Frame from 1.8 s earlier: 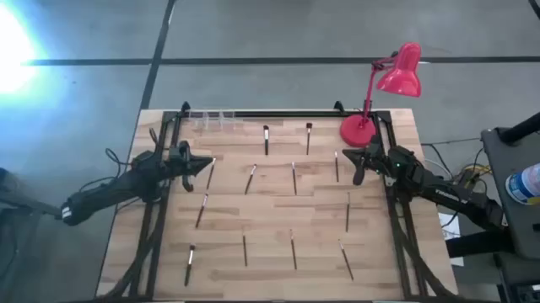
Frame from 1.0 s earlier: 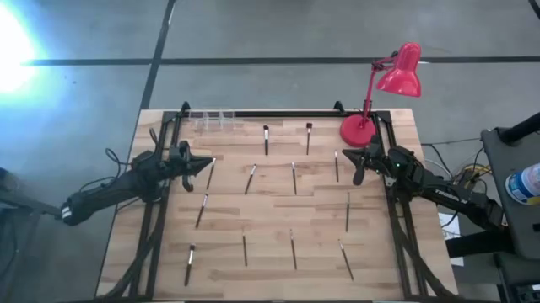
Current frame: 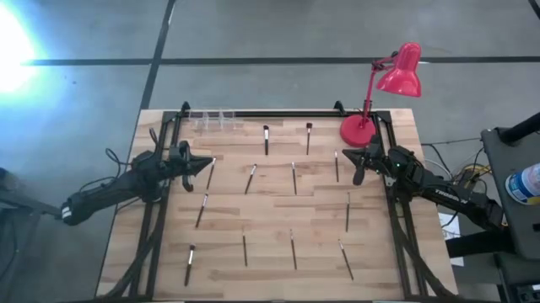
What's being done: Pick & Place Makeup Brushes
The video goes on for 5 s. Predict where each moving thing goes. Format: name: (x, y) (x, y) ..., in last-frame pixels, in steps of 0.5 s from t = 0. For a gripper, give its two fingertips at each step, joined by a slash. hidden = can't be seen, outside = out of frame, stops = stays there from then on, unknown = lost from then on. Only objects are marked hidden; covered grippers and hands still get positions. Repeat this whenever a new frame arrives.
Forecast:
thin black makeup brush: (337, 167) (337, 167) (337, 167) (337, 167) (337, 167) (338, 167) (340, 167) (339, 167) (331, 167) (306, 164) (292, 163)
robot's left gripper: (213, 162)/(213, 162) (213, 162)/(213, 162) (213, 162)/(213, 162) (213, 161)/(213, 161) (212, 158)/(212, 158) (214, 166)/(214, 166) (215, 168)/(215, 168) (215, 168)/(215, 168) (214, 165)/(214, 165) (217, 165)/(217, 167) (227, 166)/(226, 170)
robot's right gripper: (342, 152)/(342, 152) (342, 152)/(342, 152) (343, 148)/(343, 148) (344, 147)/(344, 147) (339, 155)/(339, 155) (333, 155)/(337, 154) (332, 153)/(332, 153) (328, 152)/(328, 152) (321, 150)/(321, 150) (302, 154)/(302, 153) (291, 153)/(291, 152)

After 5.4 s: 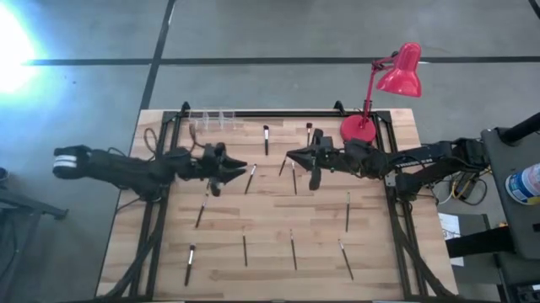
thin black makeup brush: (284, 162) (278, 172) (278, 172) (263, 155) (240, 127) hidden hidden hidden (201, 112) stops
robot's left gripper: (247, 164)/(247, 169) (275, 167)/(275, 173) (283, 166)/(283, 172) (278, 168)/(278, 169) (242, 117)/(242, 117) (204, 87)/(204, 87) (193, 91)/(193, 91) (196, 97)/(197, 97) (196, 97)/(199, 97) (207, 105)/(208, 106) (225, 147)/(225, 147)
robot's right gripper: (287, 154)/(287, 154) (280, 165)/(280, 165) (280, 164)/(280, 164) (280, 166)/(280, 164) (291, 158)/(291, 156) (297, 153)/(297, 153) (297, 153)/(297, 153) (295, 149)/(295, 149) (295, 149)/(295, 149) (297, 152)/(297, 152) (302, 159)/(302, 159)

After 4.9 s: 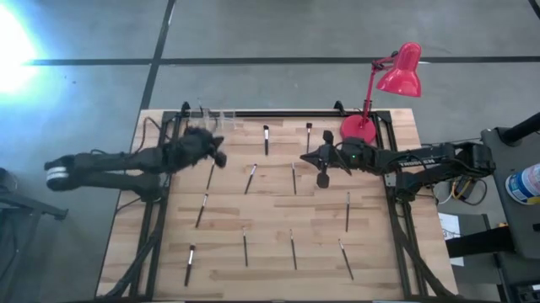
thin black makeup brush: (245, 247) (245, 247) (245, 247) (245, 247) (245, 247) (242, 247) (229, 244) hidden (261, 210) stops
robot's left gripper: (223, 138)/(223, 138) (235, 181)/(235, 181) (248, 214)/(249, 215) (247, 225)/(252, 229) (239, 224)/(244, 226) (242, 225)/(245, 228) (244, 226)/(244, 226) (254, 214)/(254, 214) (264, 210)/(264, 210) stops
robot's right gripper: (301, 158)/(301, 158) (308, 166)/(308, 166) (310, 173)/(310, 173) (310, 178)/(310, 178) (310, 178)/(310, 178) (310, 178)/(310, 178) (310, 178)/(310, 178) (310, 178)/(310, 178) (308, 188)/(308, 188) (288, 208)/(287, 201) (269, 220)/(267, 210)

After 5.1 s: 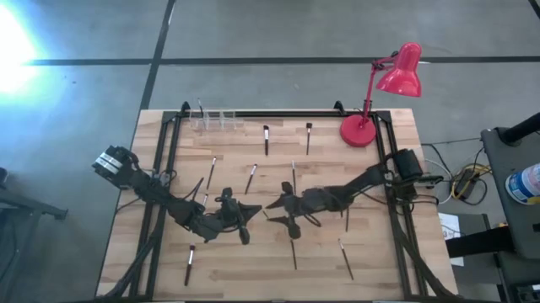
thin black makeup brush: (259, 209) (260, 208) (261, 207) (257, 210) (259, 208) (256, 191) (251, 175) hidden hidden hidden hidden
robot's left gripper: (261, 207)/(261, 207) (262, 206)/(262, 206) (261, 203)/(262, 203) (262, 206)/(264, 211) (267, 202)/(269, 207) (270, 204)/(270, 205) (245, 156)/(245, 156) (208, 102)/(209, 102) (192, 92)/(192, 92) (195, 94)/(195, 94) (194, 100)/(195, 100)
robot's right gripper: (266, 219)/(265, 209) (263, 215)/(262, 210) (264, 212)/(263, 212) (266, 209)/(266, 209) (265, 211)/(265, 211) (265, 212)/(265, 209) (274, 202)/(274, 196) (280, 196)/(280, 196) stops

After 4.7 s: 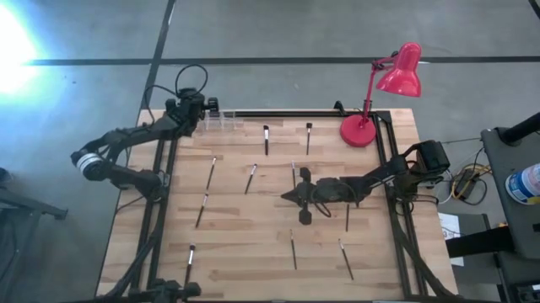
robot's left gripper: (196, 96)/(196, 96) (195, 101)/(198, 101) (193, 98)/(196, 98) (217, 123)/(217, 123) (239, 167)/(239, 167) (245, 186)/(245, 186) (250, 192)/(250, 192) stops
robot's right gripper: (281, 197)/(281, 197) (281, 198)/(281, 197) (282, 198)/(282, 198) (299, 192)/(299, 192) (328, 192)/(328, 191) (342, 198)/(344, 197) (348, 195)/(354, 193) (348, 195)/(351, 194) (349, 202)/(356, 199) (344, 200)/(350, 198) (335, 200)/(337, 199)

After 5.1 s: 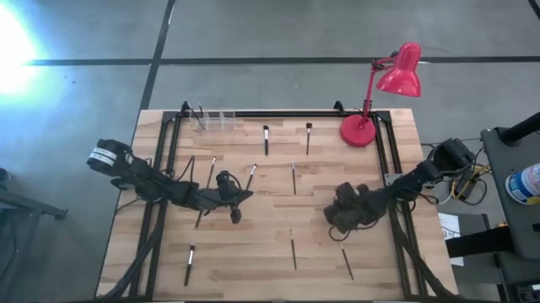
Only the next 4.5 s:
thin black makeup brush: hidden hidden hidden hidden (283, 212) (279, 197) (271, 173) (263, 149) hidden hidden
robot's left gripper: (253, 194)/(253, 194) (253, 193)/(253, 193) (260, 194)/(261, 197) (275, 207)/(275, 212) (288, 209)/(288, 215) (289, 211)/(289, 215) (282, 188)/(282, 188) (267, 145)/(267, 146) (231, 105)/(232, 106) (202, 92)/(203, 92)
robot's right gripper: (334, 200)/(337, 199) (335, 200)/(335, 200) (315, 190)/(315, 190) (292, 202)/(292, 201) (283, 209)/(283, 209) (282, 210)/(283, 209) (292, 199)/(293, 192) (304, 190)/(304, 189) (311, 173)/(311, 173) (311, 170)/(311, 170)

